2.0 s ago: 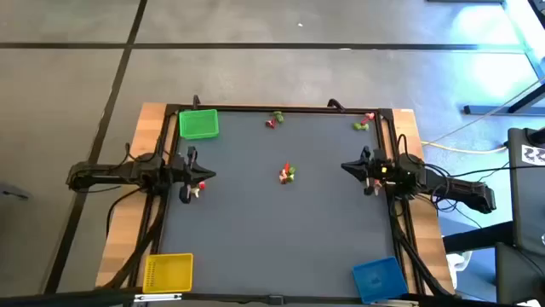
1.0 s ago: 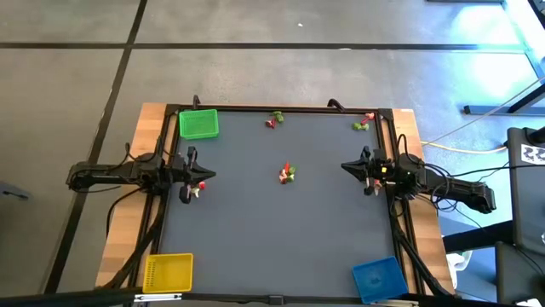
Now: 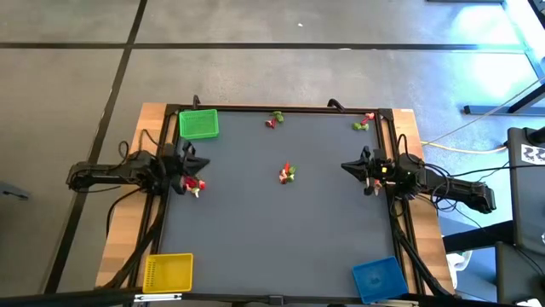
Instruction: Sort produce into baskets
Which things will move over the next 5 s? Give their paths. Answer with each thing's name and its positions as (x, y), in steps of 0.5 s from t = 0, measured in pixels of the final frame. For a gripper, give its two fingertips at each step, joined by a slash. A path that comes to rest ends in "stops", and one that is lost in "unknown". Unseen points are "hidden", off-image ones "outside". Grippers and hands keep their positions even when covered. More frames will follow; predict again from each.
robot's left gripper: (209, 159)/(209, 160) (206, 151)/(206, 151) (226, 145)/(226, 145) (233, 158)/(233, 158) (219, 162)/(221, 164) (212, 169)/(217, 176) (201, 178)/(208, 184) (198, 181)/(206, 185) (201, 184)/(207, 187) (203, 185)/(205, 186) (211, 167)/(213, 168)

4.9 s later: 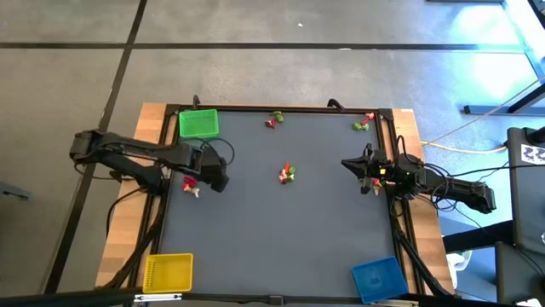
robot's left gripper: (210, 173)/(212, 175) (208, 136)/(211, 137) (199, 116)/(202, 117) (197, 117)/(201, 119) (207, 123)/(215, 126) (226, 139)/(232, 144) (231, 172)/(235, 179) (205, 186)/(209, 193) (197, 187)/(202, 194) (193, 188)/(198, 195) (197, 192)/(198, 193)

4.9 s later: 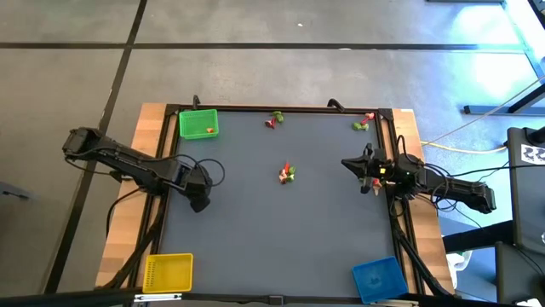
robot's left gripper: (197, 191)/(198, 193) (203, 191)/(204, 193) (219, 172)/(220, 174) (219, 151)/(220, 153) (208, 128)/(211, 130) (201, 111)/(204, 112) (198, 118)/(201, 120) (203, 116)/(211, 119) (205, 144)/(212, 150) (188, 168)/(197, 173) (188, 176)/(195, 183)

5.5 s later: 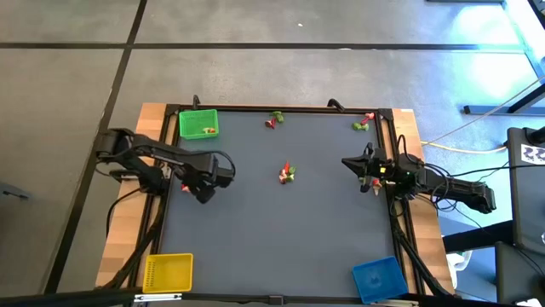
robot's left gripper: (183, 180)/(190, 187) (182, 180)/(189, 187) (180, 186)/(187, 193) (184, 189)/(186, 191) (193, 188)/(195, 190) (204, 166)/(206, 168) (204, 129)/(207, 130) (196, 121)/(199, 122) (191, 120)/(200, 122) (225, 123)/(231, 127) (253, 125)/(259, 130)

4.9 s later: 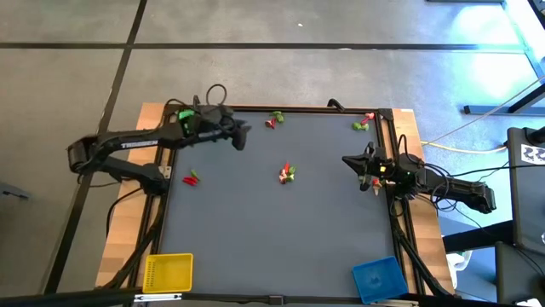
robot's left gripper: (247, 122)/(252, 127) (267, 123)/(272, 129) (265, 114)/(270, 121) (266, 116)/(270, 123) (267, 121)/(269, 126) (268, 123)/(268, 123) (267, 118)/(267, 119) (237, 116)/(237, 117) (208, 119)/(209, 120) (201, 127)/(201, 128) (199, 128)/(206, 132)

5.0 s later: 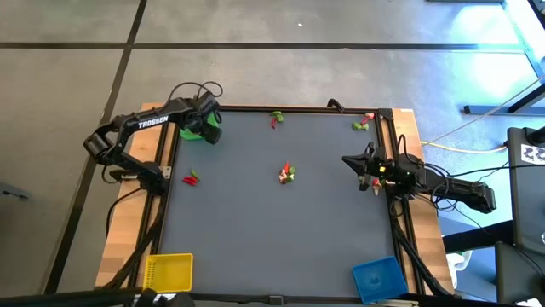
robot's left gripper: (199, 128)/(206, 132) (213, 137)/(220, 142) (202, 162)/(211, 165) (194, 172)/(203, 173) (191, 175)/(200, 176) (192, 177)/(200, 178) (195, 175)/(201, 176) (198, 175)/(200, 175) (214, 168)/(216, 169) (230, 180)/(230, 182) (223, 207)/(223, 208)

